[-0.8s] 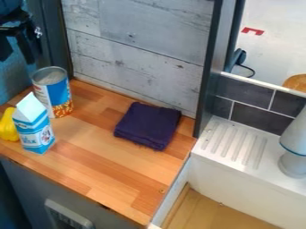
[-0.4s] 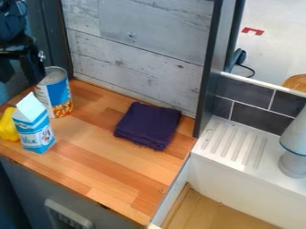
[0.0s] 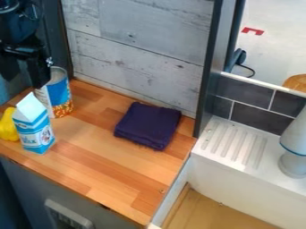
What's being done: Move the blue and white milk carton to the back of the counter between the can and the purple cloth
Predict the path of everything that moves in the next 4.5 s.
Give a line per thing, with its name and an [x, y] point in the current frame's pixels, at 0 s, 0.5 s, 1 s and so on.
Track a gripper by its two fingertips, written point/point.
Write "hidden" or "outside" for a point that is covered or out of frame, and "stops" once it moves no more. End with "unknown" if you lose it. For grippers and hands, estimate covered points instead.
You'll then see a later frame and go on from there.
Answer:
blue and white milk carton: [34, 125] [34, 125] [34, 125] [33, 126] [32, 126] [35, 125] [53, 110] [89, 81] [99, 83] [109, 85]
black robot gripper: [10, 80]/[39, 88] [4, 90]/[32, 98] [0, 98]/[27, 105] [2, 106]/[28, 112] [9, 113]/[37, 120] [11, 114]/[39, 120] [30, 98]/[58, 105] [67, 68]/[94, 74] [80, 71]/[105, 76] [93, 73]/[116, 79]

